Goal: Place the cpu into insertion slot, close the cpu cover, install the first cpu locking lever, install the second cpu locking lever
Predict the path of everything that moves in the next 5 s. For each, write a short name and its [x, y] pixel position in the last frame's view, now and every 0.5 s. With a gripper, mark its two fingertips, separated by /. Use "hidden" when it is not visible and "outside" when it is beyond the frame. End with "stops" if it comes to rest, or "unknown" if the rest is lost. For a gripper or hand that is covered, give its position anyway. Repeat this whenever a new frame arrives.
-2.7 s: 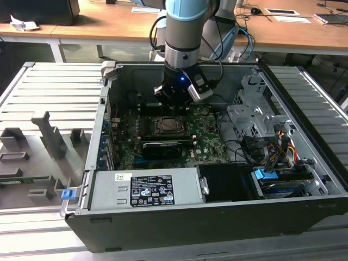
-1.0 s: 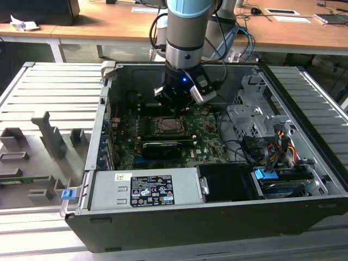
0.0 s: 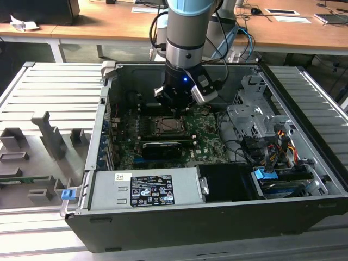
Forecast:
gripper: [177, 119]/[177, 119] [177, 120]/[177, 120] [177, 121]/[177, 121] [177, 119]/[177, 119] [178, 120]/[177, 120] [178, 124]/[178, 125] [178, 125]/[178, 125] [178, 125]/[178, 125] [178, 126]/[178, 126] [178, 127]/[177, 127] [175, 129]/[175, 129]

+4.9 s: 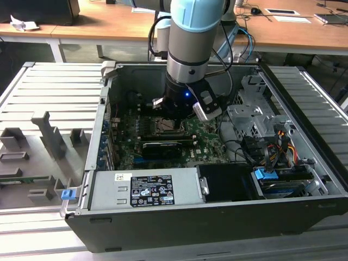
metal CPU locking lever: [178, 127] [177, 128] [176, 128] [175, 128] [173, 129] [172, 129] [172, 130] stops
gripper: [176, 129]/[175, 129] [174, 129]/[173, 129] [173, 129]/[173, 129] [170, 130]/[170, 130] [167, 133]/[167, 133] [167, 133]/[167, 133] [166, 132]/[166, 132] [164, 131]/[164, 131] [161, 131]/[161, 131] stops

